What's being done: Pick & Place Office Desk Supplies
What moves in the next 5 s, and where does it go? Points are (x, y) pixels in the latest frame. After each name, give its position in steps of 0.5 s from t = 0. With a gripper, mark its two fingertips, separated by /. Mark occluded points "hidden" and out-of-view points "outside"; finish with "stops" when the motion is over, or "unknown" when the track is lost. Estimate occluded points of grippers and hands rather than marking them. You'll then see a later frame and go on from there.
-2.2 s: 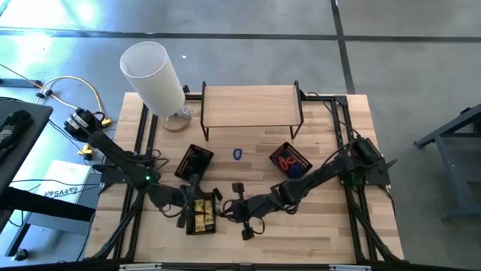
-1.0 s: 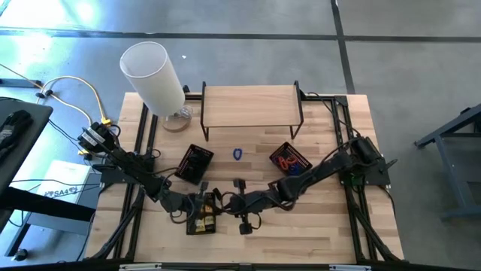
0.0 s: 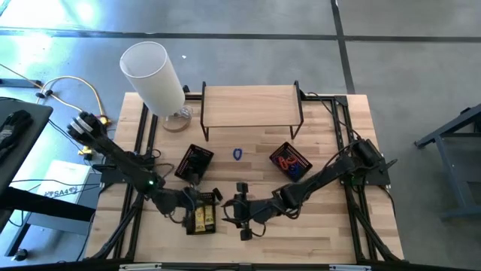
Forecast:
small black stick: (206, 200) hidden hidden hidden hidden hidden hidden hidden (192, 167) stops
robot's left gripper: (214, 205)/(214, 205) (197, 166)/(197, 166) (196, 163)/(196, 163) (194, 162)/(197, 165) (194, 161)/(197, 166) (210, 161)/(212, 167) (218, 163)/(219, 169) (232, 164)/(233, 175) (241, 169)/(241, 179) (235, 156)/(238, 164) (235, 156)/(239, 163)
robot's right gripper: (221, 217)/(221, 206) (224, 220)/(223, 209) (224, 220)/(224, 209) (225, 220)/(224, 210) (225, 220)/(224, 210) (225, 221)/(225, 211) (231, 232)/(230, 221) (231, 237)/(230, 226) (236, 253)/(235, 240) (241, 259)/(240, 246) (243, 259)/(242, 246)

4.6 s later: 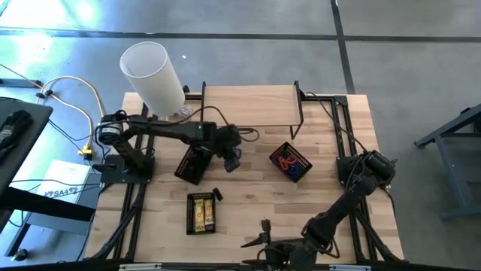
blue carabiner: (238, 154) (238, 154) (238, 154) hidden hidden hidden hidden hidden (224, 179) (226, 185) (226, 185)
robot's left gripper: (234, 154)/(238, 161) (236, 156)/(241, 162) (228, 150)/(234, 156) (230, 148)/(237, 154) (231, 150)/(237, 155) (230, 150)/(234, 154) (231, 149)/(231, 149) (230, 154)/(230, 154) (222, 170)/(222, 171) (225, 180)/(225, 180) (225, 180)/(225, 180)
robot's right gripper: (242, 260)/(241, 247) (243, 258)/(242, 245) (238, 252)/(238, 240) (233, 249)/(233, 237) (234, 253)/(233, 240) (238, 260)/(237, 247) (239, 262)/(238, 249) outside/(240, 260) (248, 231)/(252, 222) (234, 207)/(239, 198) (222, 197)/(226, 188)

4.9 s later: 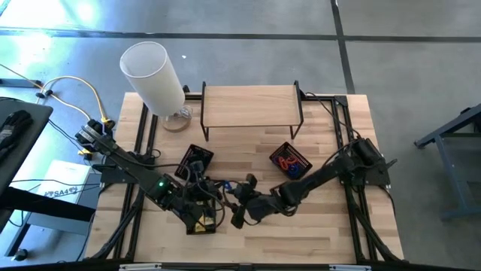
blue carabiner: (226, 185) (226, 186) (226, 187) (225, 187) hidden hidden hidden hidden hidden hidden (286, 157)
robot's left gripper: (225, 180)/(225, 180) (225, 181)/(225, 182) (225, 181)/(225, 182) (225, 183)/(226, 185) (228, 183)/(229, 187) (227, 183)/(228, 187) (228, 197)/(227, 202) (227, 200)/(226, 204) (227, 201)/(226, 205) (219, 201)/(218, 205) (222, 194)/(221, 202)
robot's right gripper: (222, 202)/(226, 193) (220, 193)/(224, 184) (222, 192)/(224, 187) (223, 192)/(223, 192) (227, 197)/(227, 197) (264, 181)/(264, 181) (288, 152)/(288, 152) (286, 158)/(288, 157) (282, 159)/(289, 154) (271, 170)/(275, 164) (269, 178)/(273, 171)

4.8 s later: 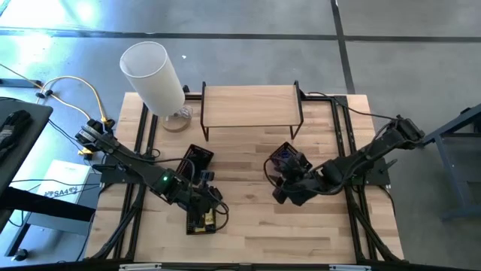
robot's left gripper: (221, 198)/(220, 203) (228, 185)/(228, 198) (231, 185)/(229, 197) (227, 187)/(224, 198) (223, 186)/(221, 197) (215, 190)/(213, 201) (220, 188)/(217, 198) (223, 190)/(218, 200) (223, 190)/(219, 201) (221, 192)/(217, 202) (221, 194)/(219, 199)
robot's right gripper: (269, 175)/(273, 169) (269, 182)/(273, 176) (270, 188)/(274, 181) (270, 190)/(274, 183) (270, 191)/(273, 184) (270, 192)/(274, 185) stops

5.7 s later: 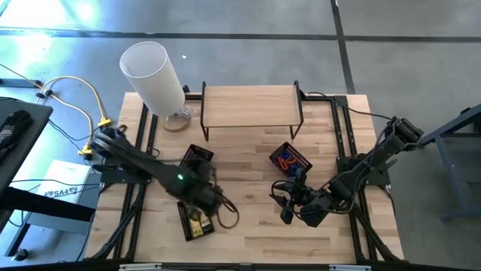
robot's left gripper: (213, 192)/(213, 192) (196, 168)/(196, 168) (193, 164)/(193, 164) (193, 160)/(194, 165) (185, 160)/(186, 166) (175, 178)/(175, 185) (170, 186)/(170, 194) (169, 201)/(168, 209) (175, 202)/(174, 209) (179, 206)/(177, 214) (180, 207)/(178, 214)
robot's right gripper: (270, 195)/(273, 188) (269, 195)/(272, 188) (269, 195)/(272, 188) (269, 195)/(272, 188) (271, 202)/(272, 195) (294, 203)/(294, 196) (304, 183)/(304, 177) (301, 181)/(301, 175) (299, 180)/(298, 176) (300, 182)/(300, 182) (280, 183)/(280, 183)

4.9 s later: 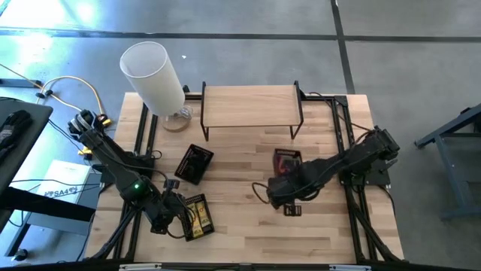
blue carabiner: (289, 163) (280, 129) hidden hidden hidden hidden (285, 97) stops
black basket of carabiners: (288, 166) (277, 132) (280, 104) stops
robot's left gripper: (180, 207)/(178, 214) (180, 207)/(179, 214) (180, 207)/(179, 214) (178, 209)/(176, 217) (177, 210)/(175, 218) (177, 211)/(175, 219) (177, 211)/(175, 218) (182, 222)/(180, 230) (188, 236)/(185, 244) (199, 236)/(198, 244) (198, 232)/(197, 239)
robot's right gripper: (286, 187)/(286, 187) (273, 157)/(273, 157) (272, 127)/(272, 127) (275, 119)/(275, 119) (277, 118)/(277, 118) (275, 117)/(276, 114) (271, 117)/(273, 111) (259, 162)/(261, 155) (256, 225)/(254, 216) (266, 253)/(263, 244) (266, 253)/(263, 245)

